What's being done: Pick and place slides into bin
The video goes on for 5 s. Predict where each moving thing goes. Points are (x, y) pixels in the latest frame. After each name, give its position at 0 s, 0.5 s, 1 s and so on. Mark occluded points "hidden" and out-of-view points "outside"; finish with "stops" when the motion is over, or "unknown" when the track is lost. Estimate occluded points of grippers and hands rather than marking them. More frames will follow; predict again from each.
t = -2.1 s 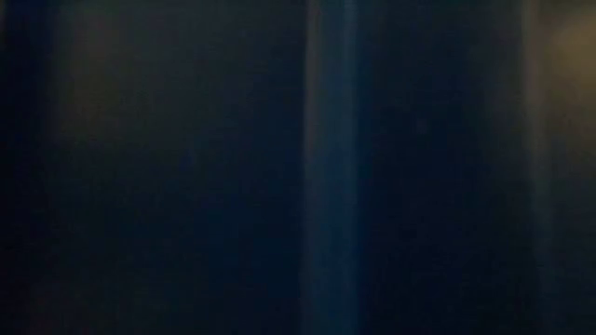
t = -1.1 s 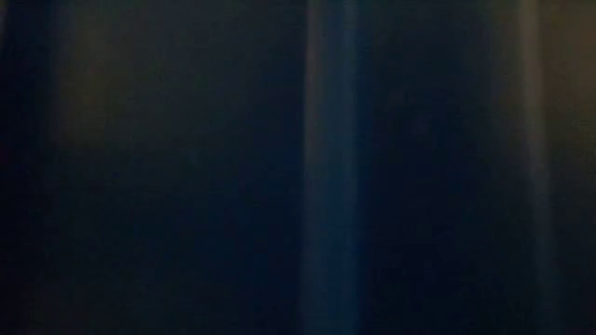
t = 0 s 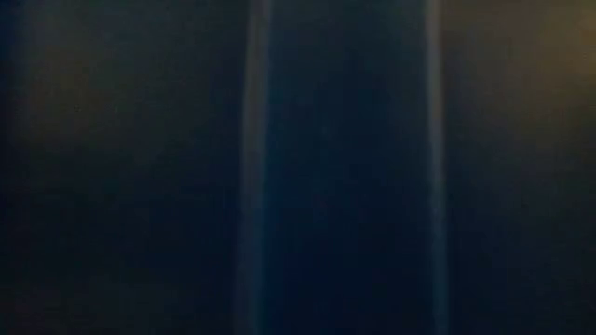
blue plastic bin: (279, 167) (279, 167) (279, 167) (274, 167) (271, 167) (284, 167) (298, 167) stops

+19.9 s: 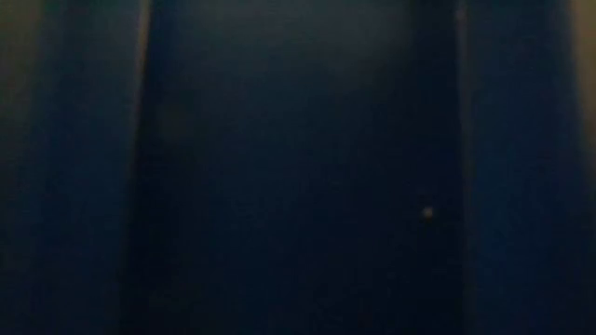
blue plastic bin: (313, 167) (293, 167) (293, 167) (293, 167) (293, 167) (293, 167) (293, 167) (293, 167) (303, 167) (303, 167) (293, 167)

